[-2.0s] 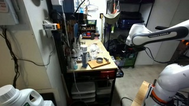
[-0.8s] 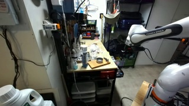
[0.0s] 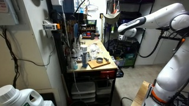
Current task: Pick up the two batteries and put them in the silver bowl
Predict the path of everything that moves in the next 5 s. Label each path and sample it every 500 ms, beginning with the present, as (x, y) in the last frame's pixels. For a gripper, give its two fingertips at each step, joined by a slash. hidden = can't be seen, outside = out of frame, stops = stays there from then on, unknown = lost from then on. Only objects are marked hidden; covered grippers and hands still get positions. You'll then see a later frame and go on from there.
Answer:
gripper: (121, 55)/(114, 54) (119, 56)/(112, 54) (118, 59)/(112, 55) (115, 60)/(110, 56) (112, 60)/(108, 56) (110, 59)/(107, 56) (110, 61)/(106, 58) (109, 62)/(106, 59) stops

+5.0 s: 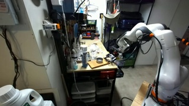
black batteries: (107, 61) (107, 61) (107, 60) (107, 60) (106, 59) (105, 56) (103, 56) (102, 58) (101, 59) (100, 59) (100, 60)
gripper: (108, 62)/(105, 59) (108, 62)/(105, 60) (107, 62)/(105, 60) (106, 61)/(105, 61) (106, 61)/(105, 60) (105, 57)/(105, 57) (103, 57)/(102, 57) (102, 60)/(101, 59) (101, 58)/(100, 57) (100, 59)/(99, 59) (102, 60)/(98, 59)

